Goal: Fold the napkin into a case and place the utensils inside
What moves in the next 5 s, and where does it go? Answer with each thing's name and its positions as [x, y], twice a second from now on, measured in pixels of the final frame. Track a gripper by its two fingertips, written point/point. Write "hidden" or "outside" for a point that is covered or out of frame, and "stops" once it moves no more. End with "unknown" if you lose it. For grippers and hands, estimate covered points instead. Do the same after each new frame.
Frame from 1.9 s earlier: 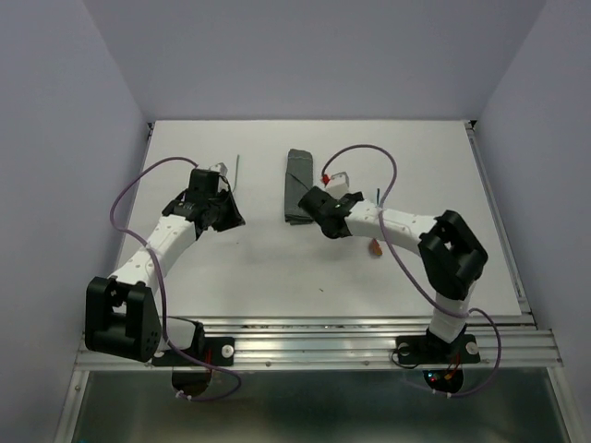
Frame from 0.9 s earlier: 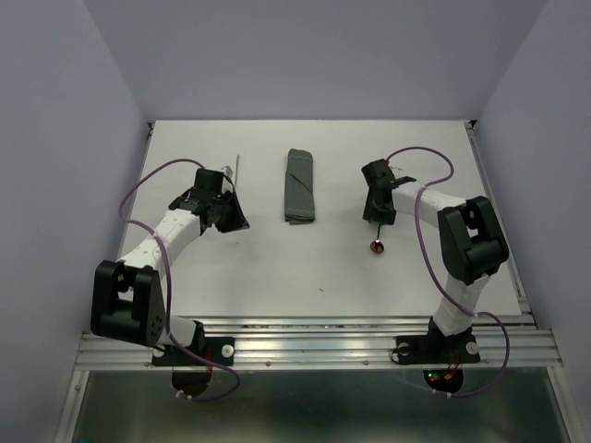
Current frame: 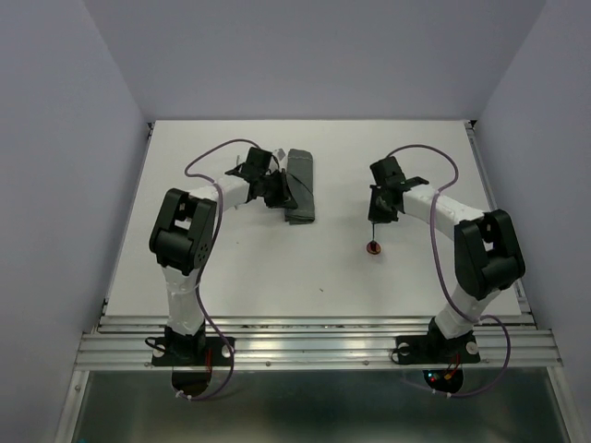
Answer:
dark grey folded napkin: [299, 186] [310, 195] [314, 214] [317, 225] [317, 228] [316, 234] stops
iridescent spoon with copper bowl: [373, 222] [368, 227] [359, 239] [345, 250] [332, 255] [326, 253] [321, 259] [317, 260] [313, 252] [308, 243] [308, 238]
robot's left gripper: [297, 206]/[297, 206] [313, 219]/[313, 219] [318, 247]/[318, 247] [301, 203]/[301, 203] [312, 198]/[312, 198] [307, 211]/[307, 211] [304, 212]/[304, 212] [299, 197]/[299, 197] [299, 202]/[299, 202] stops
robot's right gripper: [374, 221]/[374, 221] [367, 223]/[367, 223] [357, 237]/[357, 237] [344, 244]/[344, 244] [328, 250]/[328, 250] [322, 249]/[322, 249] [317, 256]/[317, 256] [317, 261]/[317, 261] [308, 250]/[308, 250] [304, 240]/[304, 240] [307, 232]/[307, 232]

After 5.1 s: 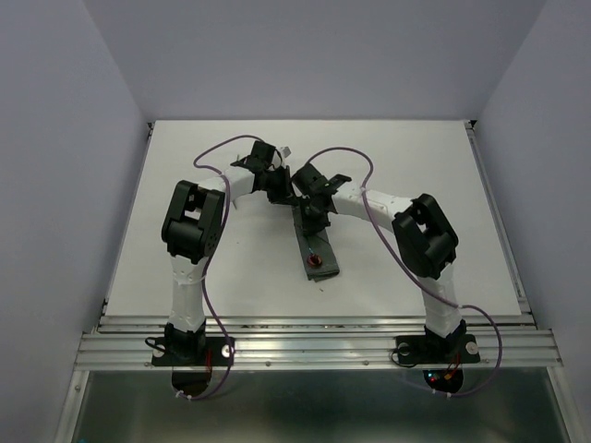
iridescent fork: [235, 182] [235, 182] [235, 182] [235, 182] [235, 182] [235, 182] [235, 182] [235, 182] [236, 180] [251, 180] [271, 176]
robot's left gripper: [299, 204]/[299, 204] [299, 205]/[299, 205] [299, 206]/[299, 206] [299, 207]/[299, 207] [299, 206]/[299, 206] [299, 207]/[299, 207] [284, 195]/[300, 193] [218, 182]/[242, 179] [231, 187]/[236, 187] [250, 190]/[250, 190] [277, 184]/[277, 184]
robot's right gripper: [307, 233]/[307, 233] [309, 237]/[312, 237] [314, 243]/[317, 242] [314, 242]/[314, 242] [310, 239]/[310, 239] [305, 239]/[316, 238] [306, 231]/[324, 230] [311, 228]/[332, 227] [311, 228]/[333, 227] [309, 224]/[330, 224] [285, 191]/[301, 196]

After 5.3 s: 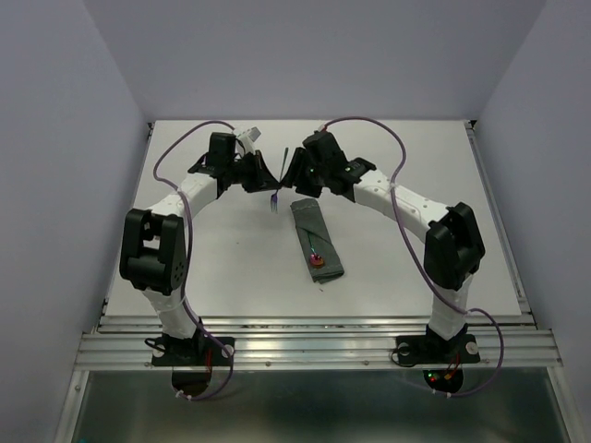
iridescent fork: [280, 181] [281, 183] [282, 186] [315, 208] [348, 231] [368, 245] [366, 245] [365, 245] [353, 242] [337, 260] [335, 262]
robot's left gripper: [280, 186]/[280, 186] [281, 188]/[281, 188] [281, 190]/[281, 190] [260, 184]/[281, 182] [222, 188]/[250, 181] [237, 202]/[263, 195] [265, 193]/[289, 189] [284, 194]/[306, 190] [288, 197]/[310, 192] [291, 199]/[312, 194] [294, 201]/[314, 196]
robot's right gripper: [282, 182]/[296, 188] [279, 176]/[291, 182] [281, 181]/[281, 181] [335, 169]/[335, 169] [370, 232]/[370, 232] [371, 245]/[384, 245] [363, 243]/[372, 244] [365, 246]/[365, 246] [352, 244]/[352, 244] [336, 263]/[336, 263] [337, 273]/[337, 273]

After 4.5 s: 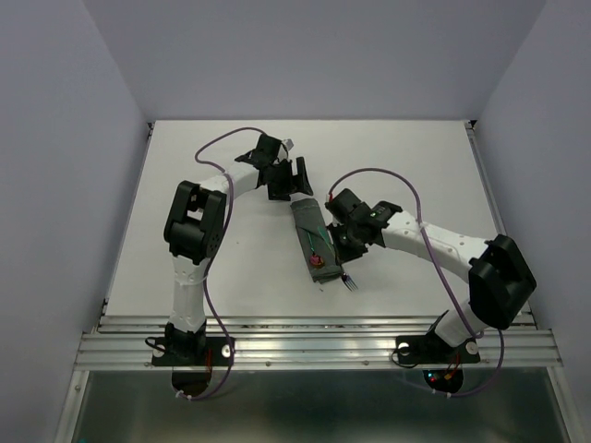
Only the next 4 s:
iridescent fork: [337, 260] [335, 262] [333, 264] [325, 250] [321, 240] stops
robot's left gripper: [291, 199]/[312, 194] [294, 201]/[314, 196] [295, 202]/[316, 197] [297, 202]/[317, 198] [298, 203]/[318, 199] [298, 203]/[318, 199] [299, 203]/[318, 199] [299, 203]/[319, 199] [276, 184]/[302, 182]
robot's right gripper: [336, 263]/[336, 263] [337, 273]/[337, 273] [336, 270]/[336, 270] [325, 254]/[325, 254] [322, 244]/[322, 244] [325, 239]/[325, 239] [321, 240]/[329, 239] [319, 239]/[336, 236] [378, 188]/[409, 202]

